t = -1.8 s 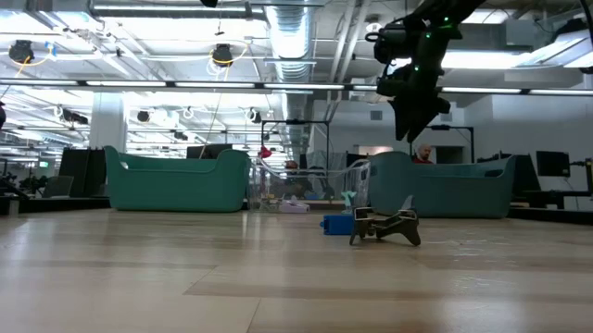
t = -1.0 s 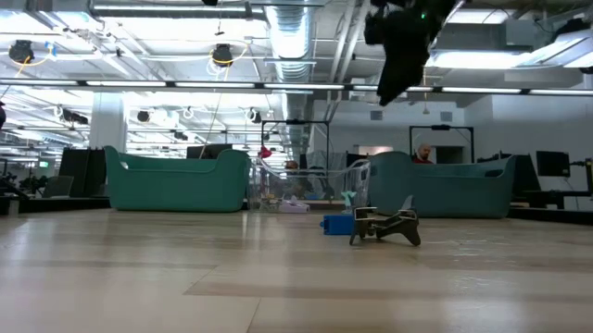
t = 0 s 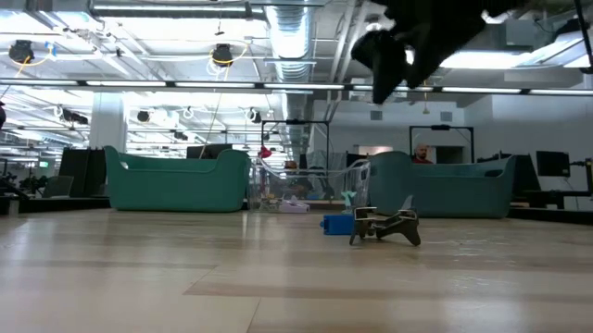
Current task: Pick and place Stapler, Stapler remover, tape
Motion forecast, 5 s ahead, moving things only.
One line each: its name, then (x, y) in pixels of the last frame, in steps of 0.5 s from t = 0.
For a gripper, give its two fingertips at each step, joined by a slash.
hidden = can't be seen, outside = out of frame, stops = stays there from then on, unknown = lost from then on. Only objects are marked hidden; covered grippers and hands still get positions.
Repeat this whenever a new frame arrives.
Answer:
small blue stapler: (339, 225) (339, 225) (339, 225) (339, 225) (339, 225) (339, 225) (339, 225) (339, 225) (338, 200) (337, 176) (338, 153)
robot's right gripper: (408, 89)/(378, 103) (478, 128)/(416, 137) (427, 81)/(378, 99) (364, 128)/(336, 137) (349, 189)/(324, 188) (343, 206)/(318, 202) (347, 216)/(322, 212) (350, 231)/(324, 224) (344, 231)/(330, 227) (341, 230)/(331, 227) (333, 142)/(325, 144)

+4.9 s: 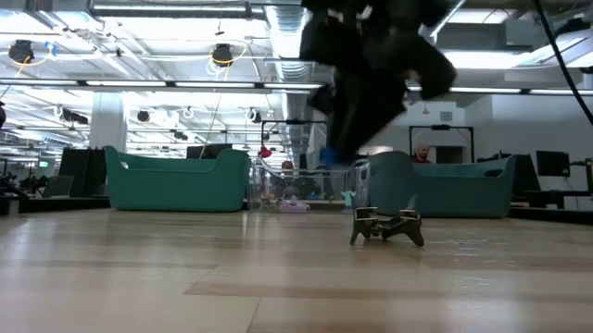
small blue stapler: (336, 156) (345, 138) (354, 119) (376, 125) (397, 140) (414, 157) (432, 170) (442, 173) hidden hidden hidden
robot's right gripper: (338, 164)/(329, 165) (327, 94)/(322, 98) (344, 108)/(343, 111) (370, 128)/(372, 131) (393, 141)/(397, 142) (406, 162)/(410, 162) (430, 180)/(434, 179) (439, 181)/(444, 180) (442, 188)/(447, 187) (444, 199)/(449, 197) (439, 197)/(450, 194)

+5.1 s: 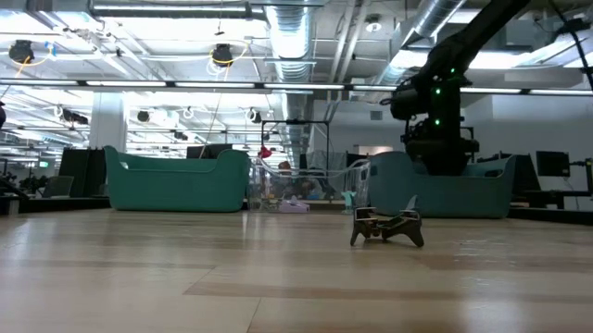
robot's right gripper: (437, 192)/(449, 190) (419, 154)/(430, 155) (404, 136)/(411, 140) (380, 107)/(379, 114) (394, 87)/(378, 98) (416, 119)/(390, 131) (393, 92)/(383, 119) (411, 94)/(411, 125) (417, 156)/(431, 179) (392, 178)/(411, 196) (401, 209)/(415, 218)

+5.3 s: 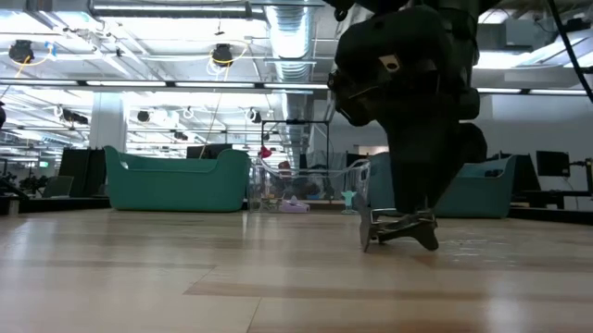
dark claw staple remover: (397, 227) (399, 227) (403, 228) (409, 229) (402, 212) (356, 125) (326, 72) (322, 76) (325, 89) (327, 101) (326, 146)
robot's right gripper: (405, 212)/(415, 219) (409, 211)/(419, 219) (414, 211)/(423, 218) (418, 214)/(419, 215) (418, 214)/(418, 214) (366, 126)/(366, 126) (335, 66)/(335, 66) (324, 70)/(324, 70) (327, 87)/(327, 87) (324, 100)/(324, 100) (323, 139)/(323, 139)

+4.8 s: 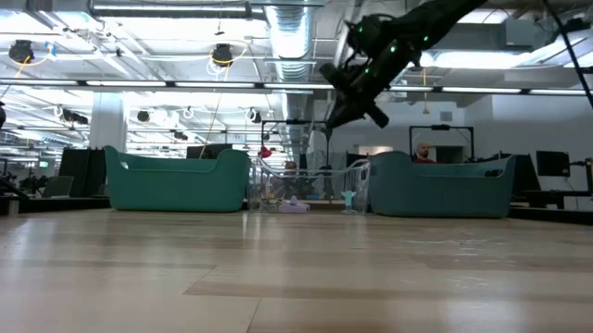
dark claw staple remover: (328, 128) (322, 173) (309, 192) stops
robot's right gripper: (326, 126)/(326, 126) (321, 140)/(325, 142) (304, 105)/(312, 114) (283, 56)/(286, 61) (315, 55)/(315, 55) (395, 98)/(395, 98) (437, 108)/(437, 108) (455, 121)/(455, 121) (464, 123)/(464, 123) (466, 98)/(466, 98) (469, 80)/(469, 80)

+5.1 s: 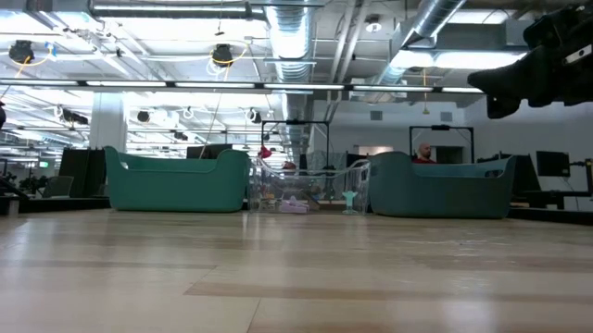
robot's left gripper: outside outside outside outside outside outside outside outside outside (148, 23)/(146, 20) (151, 54)/(149, 52)

